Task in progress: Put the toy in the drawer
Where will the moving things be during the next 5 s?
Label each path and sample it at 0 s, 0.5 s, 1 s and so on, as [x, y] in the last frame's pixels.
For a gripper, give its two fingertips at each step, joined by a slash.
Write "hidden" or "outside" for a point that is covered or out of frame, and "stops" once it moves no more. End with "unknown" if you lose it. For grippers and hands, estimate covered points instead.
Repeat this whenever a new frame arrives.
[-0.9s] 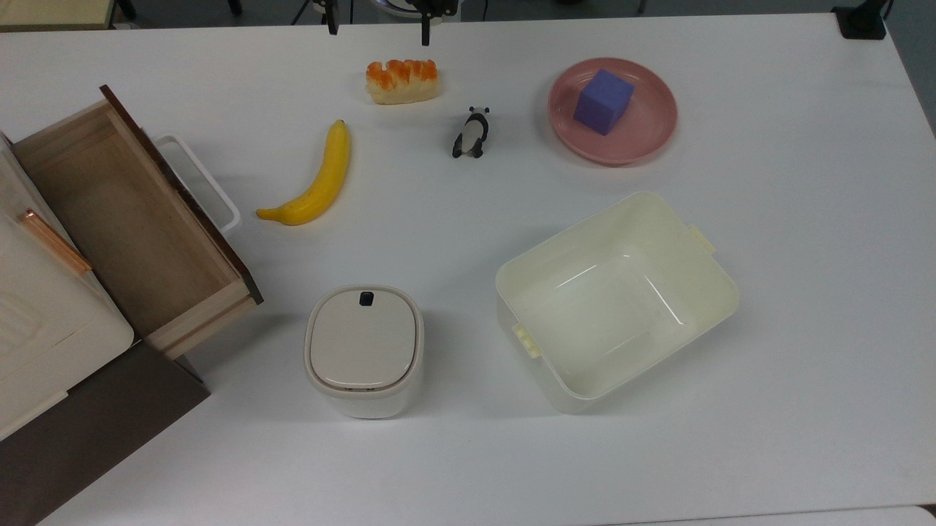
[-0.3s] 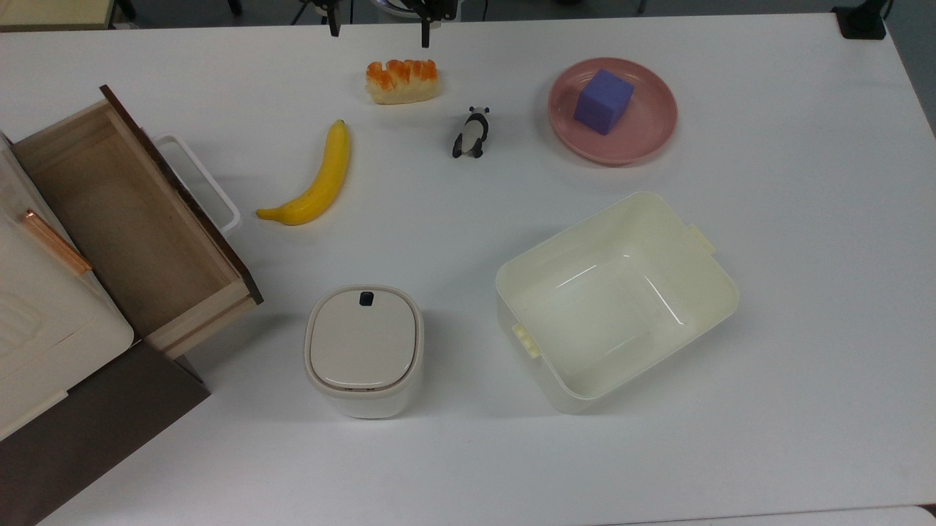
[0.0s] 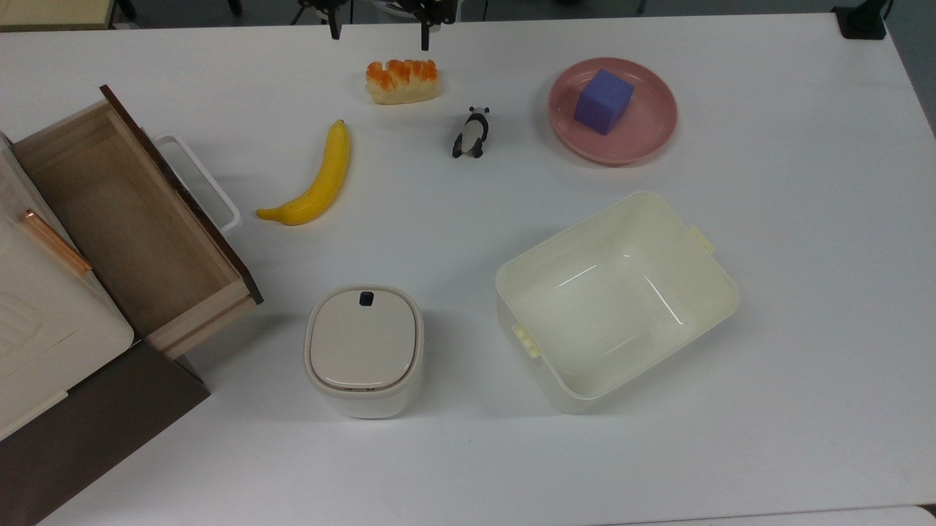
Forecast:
black and white panda toy: [471, 133] [471, 133] [471, 133] [471, 133] [472, 134] [450, 127] [326, 130] [192, 166] [154, 222] [168, 264] [168, 264]
gripper: [340, 33]/[421, 42] [384, 66]/[457, 70] [424, 103]/[487, 112] [451, 117]/[501, 129] [464, 134]/[488, 140] [446, 122]/[470, 127] [323, 128]/[349, 132] [171, 163]/[202, 167] [97, 182]/[149, 187] [172, 201]/[244, 210] [287, 177]/[368, 184]

